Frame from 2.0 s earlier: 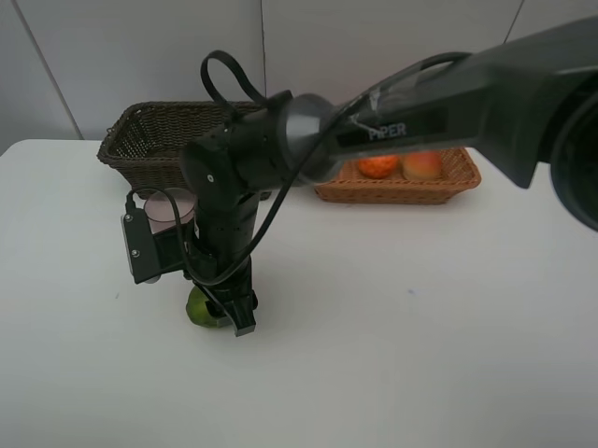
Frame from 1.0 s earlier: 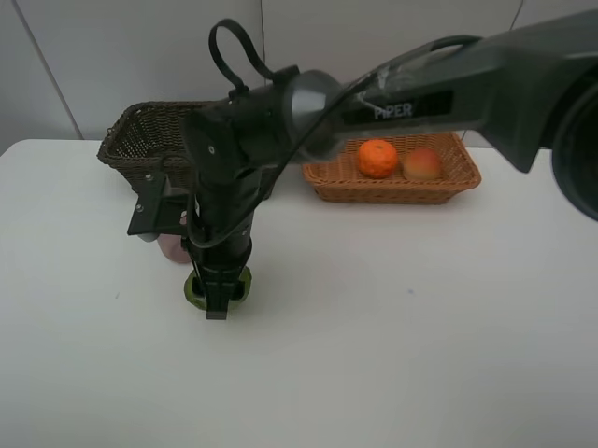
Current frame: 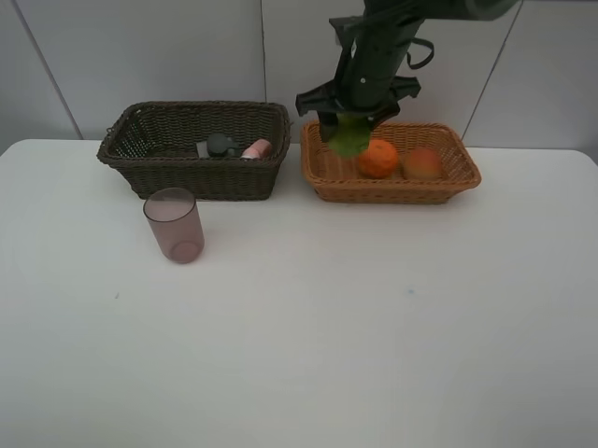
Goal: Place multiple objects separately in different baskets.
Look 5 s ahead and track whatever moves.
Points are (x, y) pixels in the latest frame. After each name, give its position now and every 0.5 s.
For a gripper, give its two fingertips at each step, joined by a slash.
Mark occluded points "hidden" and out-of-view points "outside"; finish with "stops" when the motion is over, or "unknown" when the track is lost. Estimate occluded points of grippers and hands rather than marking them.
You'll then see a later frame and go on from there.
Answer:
green round fruit: (349, 135) (350, 126) (345, 145) (340, 161) stops
right gripper: (326, 141)/(369, 133) (331, 127)/(371, 125) (323, 139)/(370, 138) (322, 153)/(377, 151) (368, 168)/(428, 165) (508, 151)/(546, 150) outside outside outside outside outside

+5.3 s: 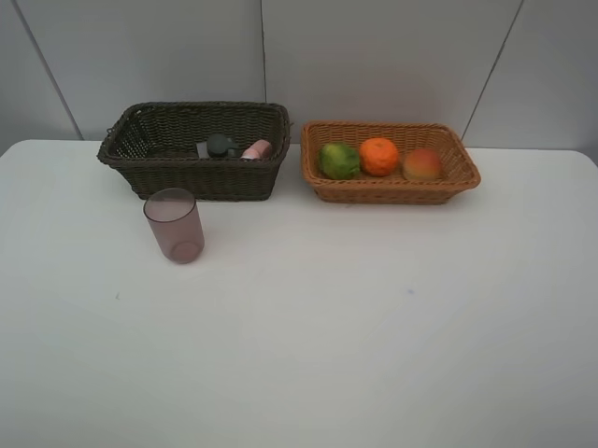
translucent pink cup: (175, 225) (175, 225) (175, 225) (175, 225) (175, 225) (175, 225) (175, 225) (175, 224) (180, 223) (187, 224) (186, 224)
left gripper: outside outside outside (147, 194)/(140, 159) (173, 223)/(157, 188) (192, 236)/(169, 203) (202, 250)/(178, 216) (207, 262)/(185, 231) (202, 256)/(189, 238) (203, 250)/(196, 242) (205, 248)/(198, 241)

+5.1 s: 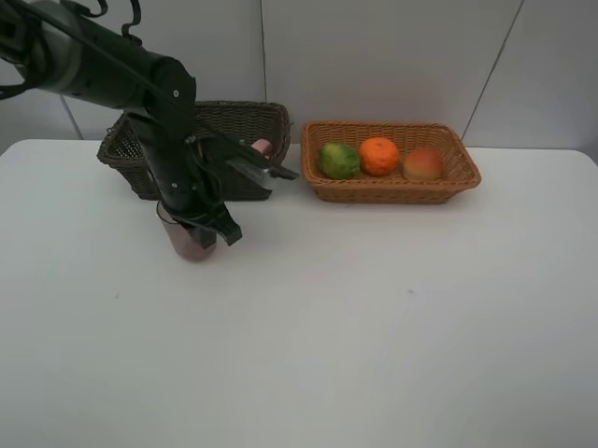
translucent pink cup: (186, 224) (182, 156) (164, 82) (137, 71) (155, 107) (176, 141) (181, 141) stops
dark bottle with black cap: hidden (217, 152) (217, 152) (217, 152) (217, 152) (219, 152) (245, 152) stops
small pink bottle: (254, 153) (254, 153) (254, 153) (254, 153) (254, 153) (255, 153) (265, 150) stops
left gripper: (206, 247)/(198, 241) (211, 173)/(205, 169) (199, 97)/(192, 94) (170, 84)/(164, 81) (181, 119)/(174, 117) (194, 155)/(186, 153) (217, 154)/(159, 154) (211, 104)/(154, 101) (165, 55)/(88, 50) (34, 129)/(4, 128) outside

